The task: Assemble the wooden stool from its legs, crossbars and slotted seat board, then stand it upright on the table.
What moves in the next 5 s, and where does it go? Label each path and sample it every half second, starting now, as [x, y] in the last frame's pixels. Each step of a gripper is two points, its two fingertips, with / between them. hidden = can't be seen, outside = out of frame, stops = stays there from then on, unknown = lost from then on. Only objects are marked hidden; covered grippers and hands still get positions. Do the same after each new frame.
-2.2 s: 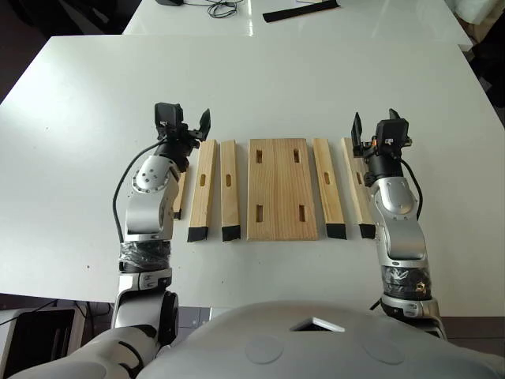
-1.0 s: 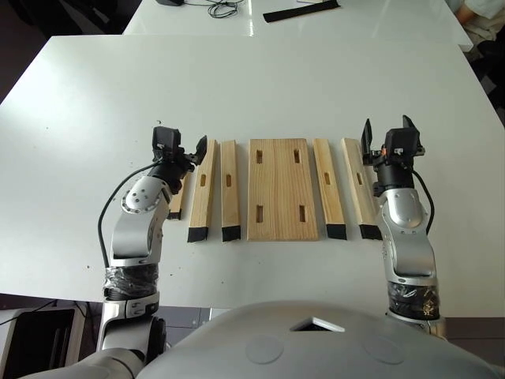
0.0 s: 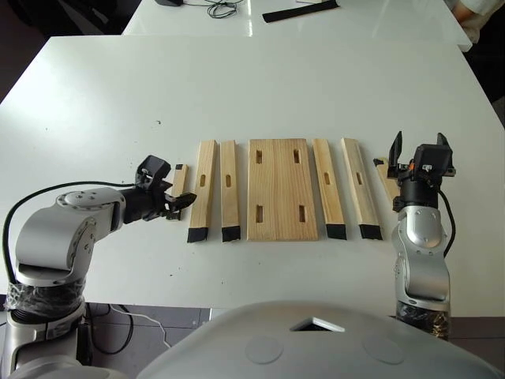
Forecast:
short wooden crossbar with black ends: [177, 192] [177, 192] [177, 192] [172, 116] [239, 62] [345, 92] [346, 138] [349, 153] [353, 154] [374, 157] [384, 163]
left gripper: [173, 185]/[196, 197] [175, 184]/[187, 182] [177, 199]/[186, 196] [170, 127]/[180, 127] [225, 77]/[239, 88] [318, 105]/[330, 129] [321, 143]/[328, 167] [323, 155]/[328, 180] [308, 137]/[315, 160] [267, 105]/[280, 124] [247, 93]/[263, 111]
right gripper: [400, 130]/[439, 133] [401, 122]/[440, 125] [400, 121]/[440, 123] [404, 116]/[444, 118] [383, 126]/[412, 111] [352, 148]/[358, 103] [347, 165]/[344, 113] [333, 170]/[331, 136] [338, 161]/[340, 139] [362, 164]/[365, 146] [372, 170]/[376, 154]

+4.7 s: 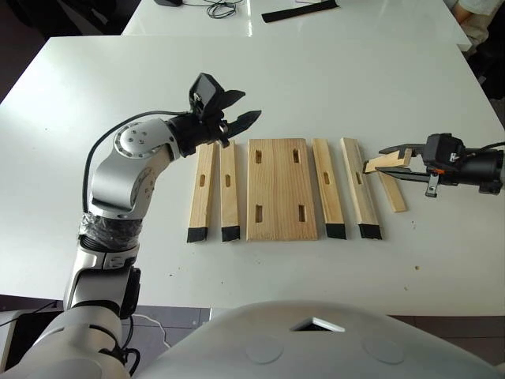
short wooden crossbar with black ends: [387, 161] [382, 165] [380, 174] [373, 170] [365, 163] [359, 171] stops
pale wooden leg with black tip: [361, 188] [361, 188] [358, 195] [352, 192] [347, 187] [347, 194] stops
left gripper: [246, 93]/[262, 111] [248, 93]/[264, 111] [252, 94]/[268, 111] [260, 98]/[276, 116] [270, 103]/[285, 122] [272, 106]/[286, 123] [264, 99]/[279, 115] [266, 98]/[282, 114] [266, 96]/[282, 112] [267, 92]/[282, 108] [265, 89]/[281, 105]
right gripper: [375, 168]/[378, 152] [370, 171]/[374, 156] [369, 180]/[372, 165] [362, 174]/[365, 160] [353, 166]/[356, 153] [341, 193]/[350, 171] [374, 162]/[388, 130] [353, 124]/[367, 96] [327, 112]/[340, 84] [312, 137]/[324, 106] [314, 182]/[323, 151]

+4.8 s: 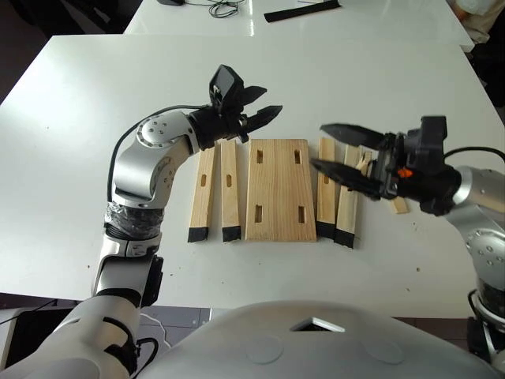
short wooden crossbar with black ends: [358, 171] [358, 171] [356, 168] [371, 165] [370, 166] [373, 163] [371, 161] [376, 144] [387, 43] [377, 15] [365, 17]
pale wooden leg with black tip: [347, 194] [347, 194] [347, 192] [356, 189] [359, 189] [359, 187] [356, 184] [364, 171] [352, 89] [338, 66] [318, 70]
left gripper: [267, 89]/[283, 106] [262, 88]/[278, 104] [259, 88]/[275, 103] [256, 92]/[272, 107] [249, 97]/[266, 111] [248, 97]/[266, 111] [248, 96]/[266, 110] [245, 91]/[263, 105] [274, 54]/[288, 68] [282, 45]/[304, 59] [298, 35]/[314, 51]
right gripper: [310, 161]/[320, 127] [319, 213]/[327, 187] [331, 243]/[336, 223] [362, 236]/[371, 213] [356, 222]/[376, 204] [356, 212]/[379, 198] [349, 211]/[373, 198] [362, 193]/[384, 186] [364, 133]/[392, 118] [366, 123]/[392, 99] [363, 135]/[383, 102]

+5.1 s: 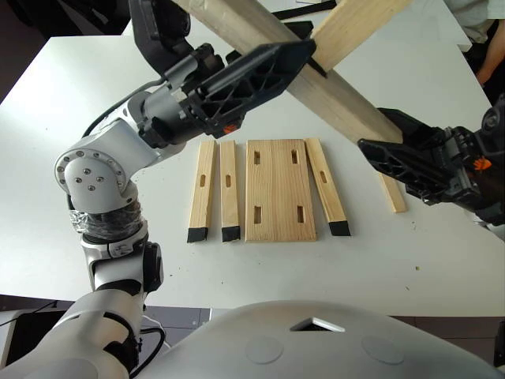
short wooden crossbar with black ends: [364, 22] [375, 32] [314, 2] [296, 92] [277, 182] [280, 186] [286, 188] [281, 195] [286, 183] [289, 178] [290, 176]
slotted wooden seat board: [279, 190] [279, 190] [279, 190] [279, 190] [279, 190] [279, 190] [279, 190] [272, 186] [277, 181] [280, 175] [282, 173]
pale wooden leg with black tip: [308, 77] [296, 85] [272, 38] [247, 109] [222, 180] [223, 181] [230, 183] [228, 189] [235, 178] [238, 175] [239, 174]
left gripper: [312, 24]/[316, 44] [315, 35]/[316, 56] [276, 0]/[286, 0] [259, 83]/[265, 97] [242, 167]/[245, 193] [245, 169]/[248, 196] [252, 172]/[256, 198] [251, 180]/[252, 206] [256, 171]/[259, 194] [249, 172]/[257, 201] [223, 176]/[234, 204]
right gripper: [357, 142]/[376, 108] [359, 156]/[373, 120] [331, 190]/[343, 166] [341, 192]/[355, 169] [350, 193]/[366, 172] [350, 194]/[365, 173] [346, 197]/[361, 175] [346, 197]/[361, 175] [345, 199]/[358, 177] [342, 201]/[355, 178] [343, 207]/[357, 185]

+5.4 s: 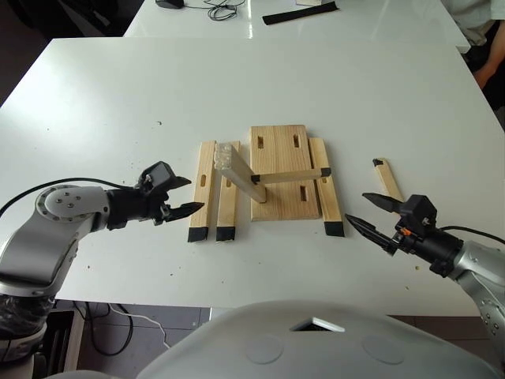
wooden leg with black tip: [203, 190] [201, 191] [188, 188] [193, 146] [237, 80] [325, 69] [365, 96] [367, 105] [368, 110] [366, 122] [363, 140]
left gripper: [192, 182]/[205, 205] [190, 200]/[207, 217] [175, 194]/[190, 209] [180, 156]/[198, 165] [212, 98]/[232, 113] [281, 88]/[300, 123] [290, 121]/[302, 161] [293, 126]/[303, 167] [296, 129]/[302, 171] [279, 137]/[282, 176] [249, 148]/[253, 183]
right gripper: [345, 214]/[361, 194] [341, 216]/[358, 194] [337, 217]/[353, 196] [340, 208]/[357, 188] [353, 178]/[367, 150] [368, 123]/[376, 76] [364, 129]/[372, 83] [358, 135]/[359, 89] [351, 139]/[349, 95] [348, 148]/[350, 109] [347, 161]/[351, 128]

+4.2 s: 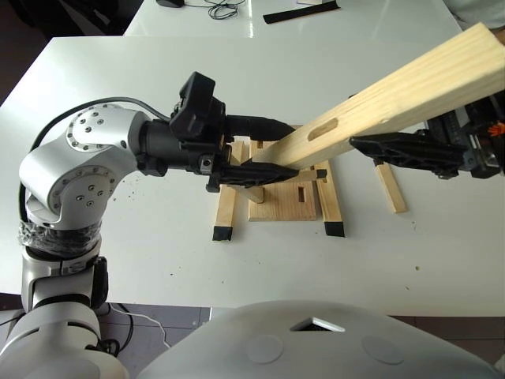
wooden leg with black tip: [367, 111] [365, 129] [362, 147] [360, 162] [355, 164] [350, 166] [351, 167] [352, 169] [355, 169] [355, 164] [354, 160]
pale wooden leg with black tip: [232, 175] [233, 172] [234, 169] [234, 166] [234, 165] [234, 164] [236, 165] stops
left gripper: [297, 130]/[300, 172] [267, 141]/[270, 179] [237, 152]/[241, 186] [215, 160]/[219, 191] [223, 158]/[229, 188] [232, 155]/[240, 185] [233, 155]/[241, 185] [235, 156]/[243, 186] [242, 162]/[249, 193] [250, 165]/[255, 197] [253, 167]/[258, 199]
right gripper: [349, 141]/[349, 97] [348, 153]/[350, 117] [347, 166]/[352, 136] [345, 176]/[352, 152] [341, 178]/[348, 153] [338, 179]/[345, 154] [339, 182]/[345, 156] [341, 185]/[345, 159] [345, 185]/[347, 158] [346, 181]/[346, 154] [346, 178]/[344, 151]

